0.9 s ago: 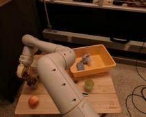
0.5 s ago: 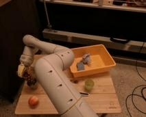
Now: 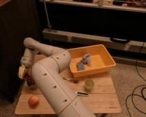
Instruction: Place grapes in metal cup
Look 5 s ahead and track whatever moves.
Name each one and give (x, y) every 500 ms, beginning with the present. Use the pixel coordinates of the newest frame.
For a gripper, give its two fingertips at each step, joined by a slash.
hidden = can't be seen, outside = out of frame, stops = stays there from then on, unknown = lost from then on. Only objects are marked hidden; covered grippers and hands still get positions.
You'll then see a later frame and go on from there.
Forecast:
bunch of dark red grapes: (29, 78) (29, 78) (29, 78) (29, 78) (29, 78) (28, 78) (26, 78) (26, 78) (24, 78) (24, 78) (23, 79)
robot's right gripper: (22, 80)/(22, 80) (22, 80)/(22, 80) (22, 80)/(22, 80) (22, 80)/(22, 80) (22, 80)/(22, 80) (22, 80)/(22, 80) (19, 80)/(20, 79) (19, 80)/(20, 79) (20, 79)/(20, 79) (20, 79)/(20, 79) (18, 81)/(18, 80)

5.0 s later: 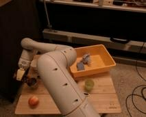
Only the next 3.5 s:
bunch of dark red grapes: (23, 79) (24, 79) (26, 80) (28, 80) stops
robot's right gripper: (18, 81)/(18, 80) (19, 82)/(19, 81) (21, 83)/(21, 82) (22, 83)/(23, 83) (23, 84)/(23, 82) (23, 85)/(24, 81) (25, 85)/(25, 80) (25, 85)/(25, 81)

